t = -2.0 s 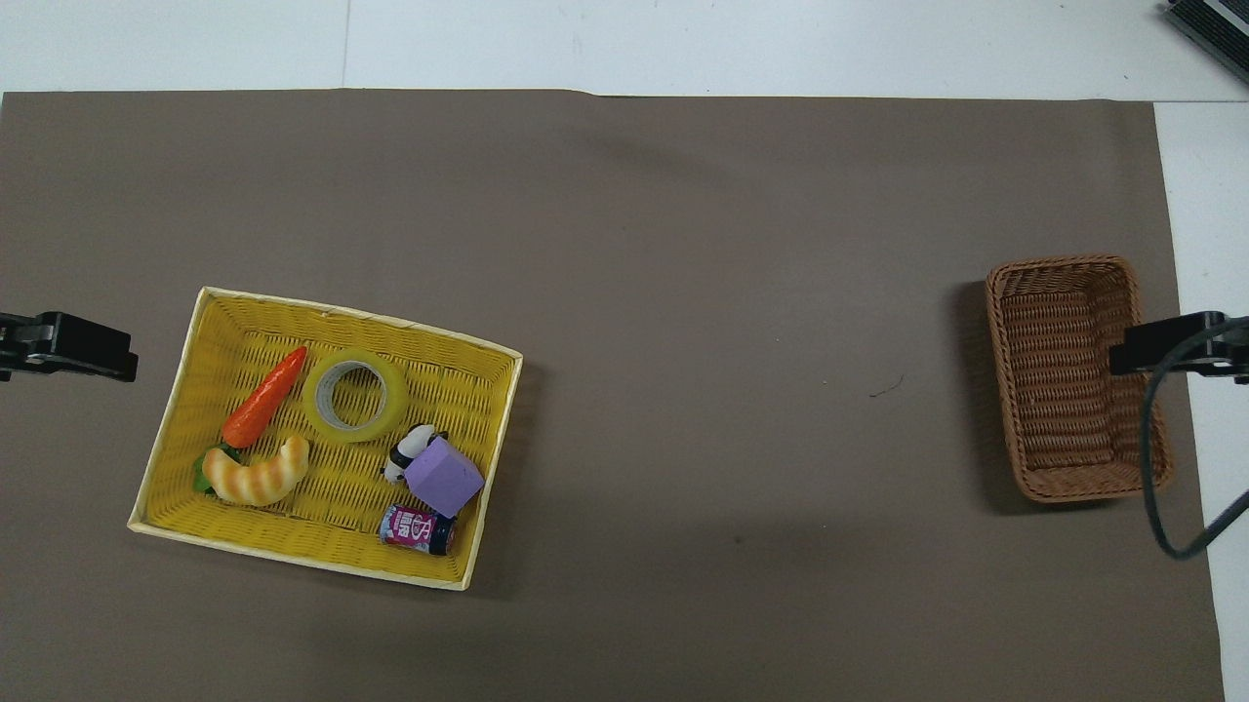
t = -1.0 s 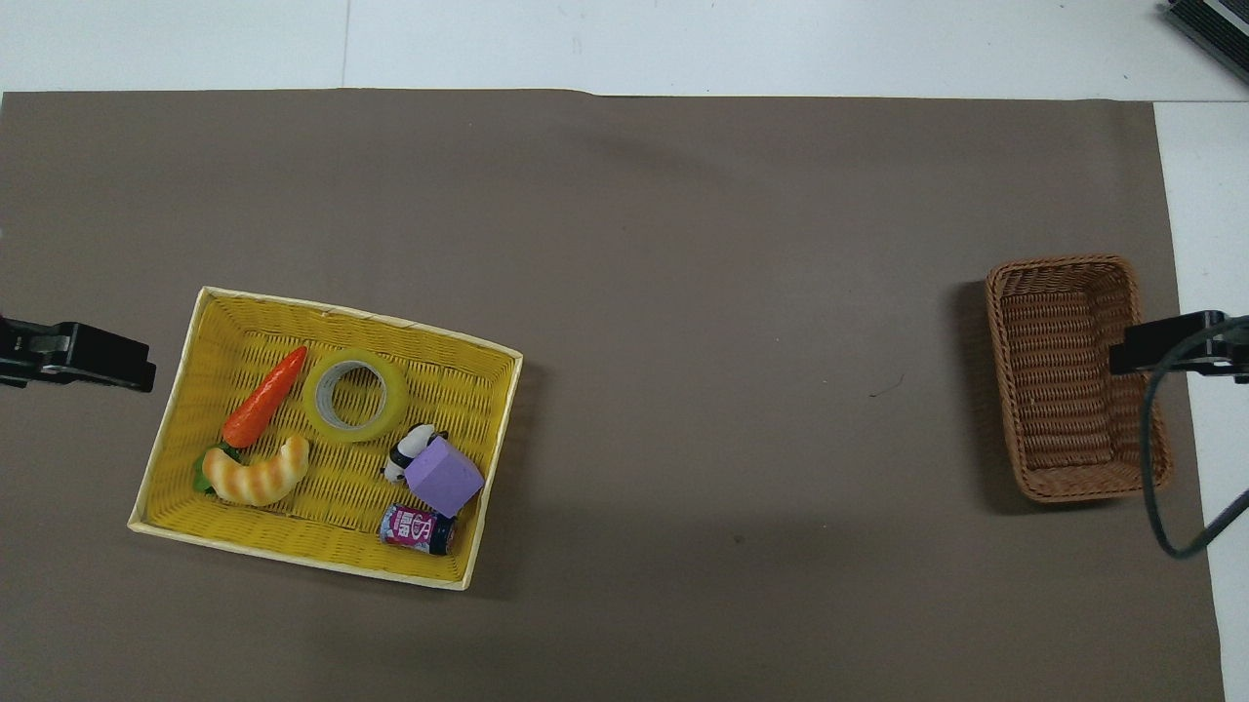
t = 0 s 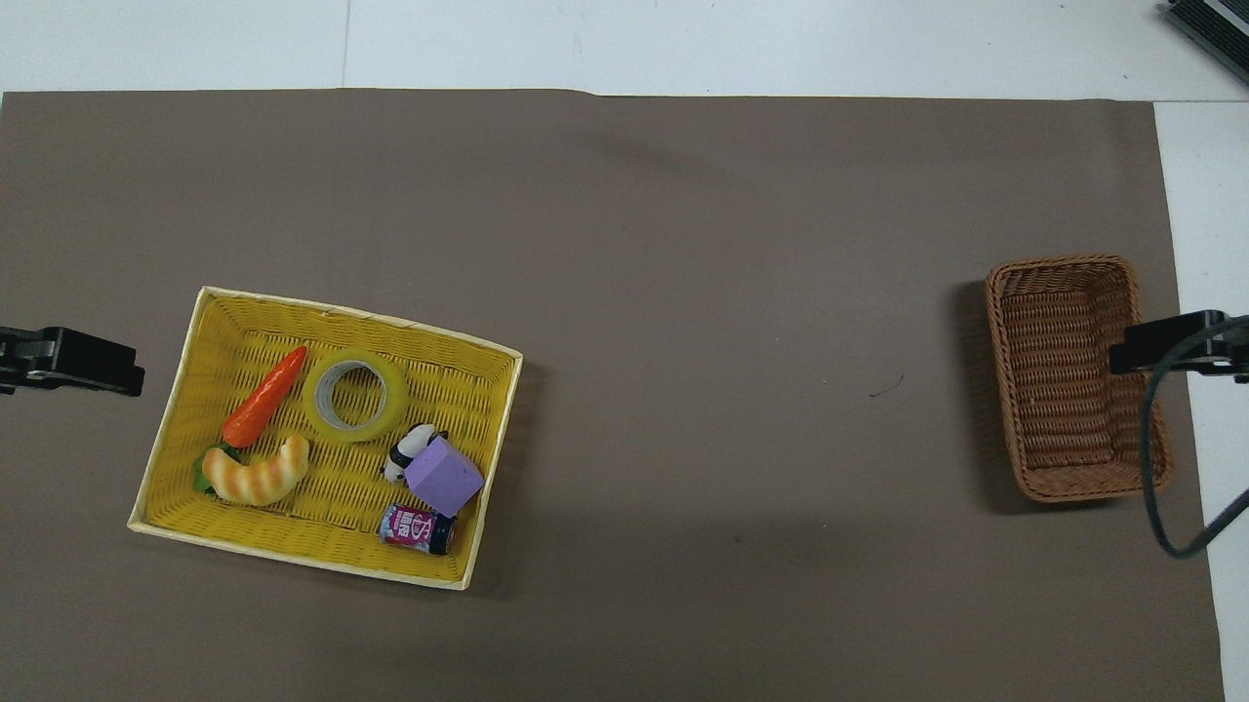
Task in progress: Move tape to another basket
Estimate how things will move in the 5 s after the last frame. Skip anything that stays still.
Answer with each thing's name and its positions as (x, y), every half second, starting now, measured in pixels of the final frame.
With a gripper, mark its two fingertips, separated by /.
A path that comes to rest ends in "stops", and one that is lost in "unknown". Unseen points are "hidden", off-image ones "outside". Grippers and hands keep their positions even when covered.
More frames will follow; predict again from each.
yellow tape roll: (355, 396) (355, 396) (355, 396) (355, 396) (355, 396) (354, 399) (329, 372) (302, 351) (390, 356) (564, 369) (697, 383)
robot's left gripper: (129, 381)/(8, 379) (165, 356)/(51, 359) (236, 346)/(141, 356) (300, 365)/(232, 370) (345, 403)/(300, 405) (334, 408)/(318, 408) (300, 371)/(281, 372) (251, 356)/(229, 358) (355, 370)/(332, 374) (533, 388)/(511, 396) (662, 393)/(641, 401)
robot's right gripper: (1235, 367)/(1119, 359) (1235, 367)/(1119, 359) (1235, 367)/(1119, 359) (1235, 367)/(1119, 359) (1235, 367)/(1119, 359) (1235, 367)/(1119, 359) (1235, 367)/(1119, 359) (1235, 367)/(1119, 359) (1223, 380)/(1107, 375) (1121, 369)/(1018, 380) (981, 368)/(893, 385)

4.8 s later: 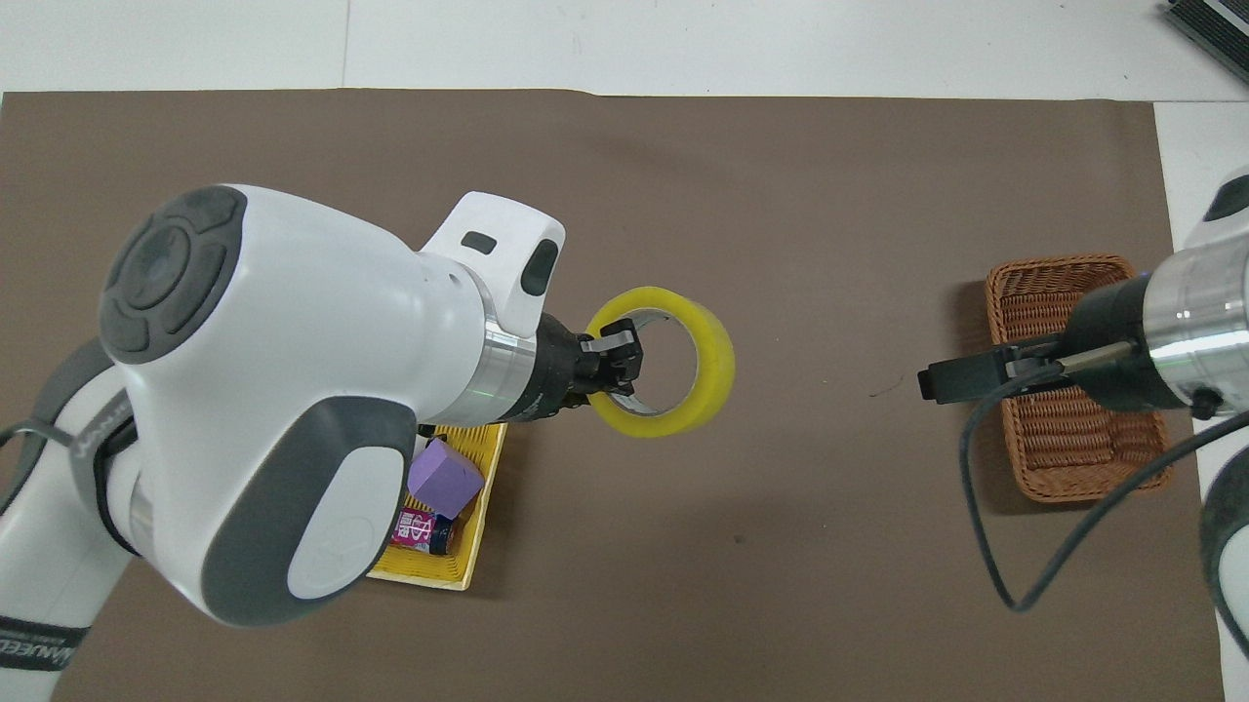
yellow tape roll: (658, 363) (777, 425) (814, 414) (840, 406) (845, 405) (878, 401) (1029, 368) (1083, 351) (1080, 354) (1079, 363) (1075, 368)
robot's left gripper: (623, 381)/(602, 390) (739, 434)/(718, 441) (783, 430)/(762, 438) (813, 416)/(787, 428) (800, 358)/(721, 414) (616, 325)/(532, 378) (349, 266)/(261, 302) (135, 275)/(26, 292) (101, 306)/outside (113, 312)/outside (120, 329)/(1, 336)
robot's right gripper: (1023, 365)/(928, 382) (915, 373)/(839, 383) (887, 374)/(825, 392) (856, 384)/(849, 386) (853, 389)/(853, 389) (886, 388)/(886, 388) (1065, 353)/(1065, 353) (1099, 351)/(1099, 351) (1084, 353)/(1084, 353) (1082, 359)/(1082, 359) (1082, 369)/(1068, 369)

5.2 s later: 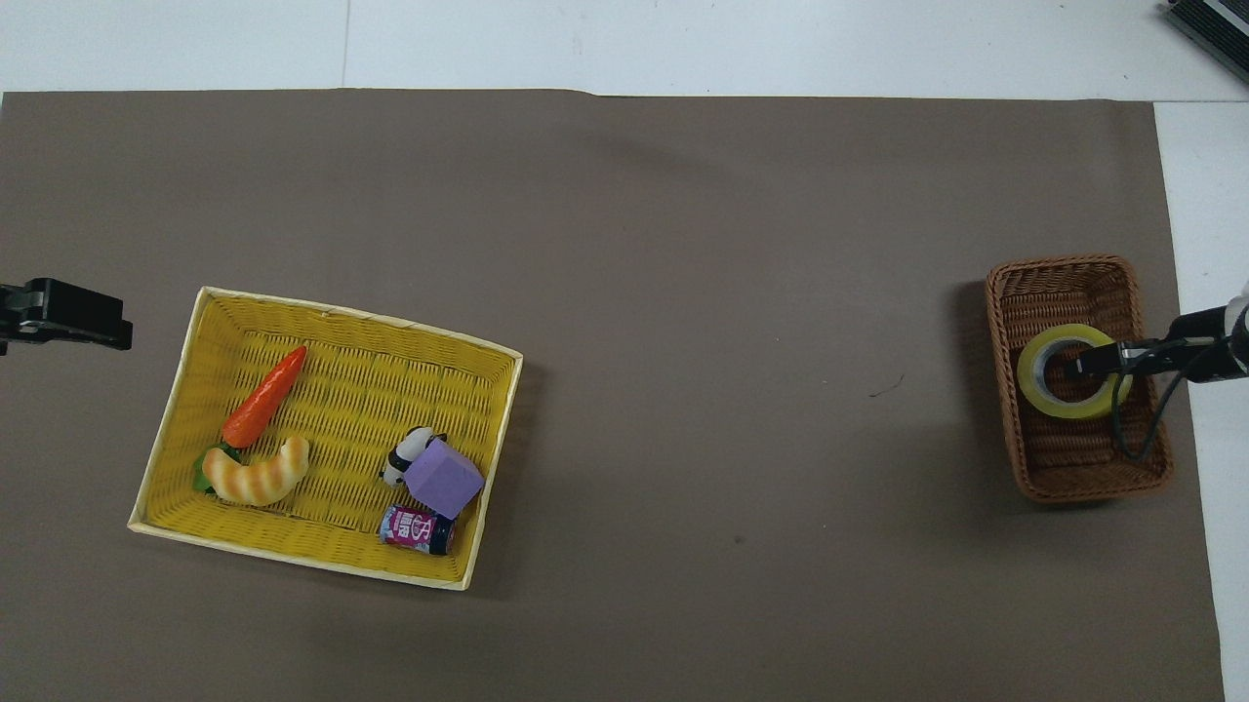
robot's left gripper: (117, 334)/outside (89, 342)/outside (81, 341)/outside (81, 341)/outside (61, 340)/outside (5, 348)/outside stops
robot's right gripper: (1087, 368)/(1066, 368) (1145, 319)/(1094, 320) (1169, 266)/(1104, 280) (1169, 244)/(1081, 264) (1098, 293)/(998, 294) (1208, 351)/(1090, 347) (1204, 351)/(1087, 347) (1214, 364)/(1095, 360) outside/(1139, 360) stops

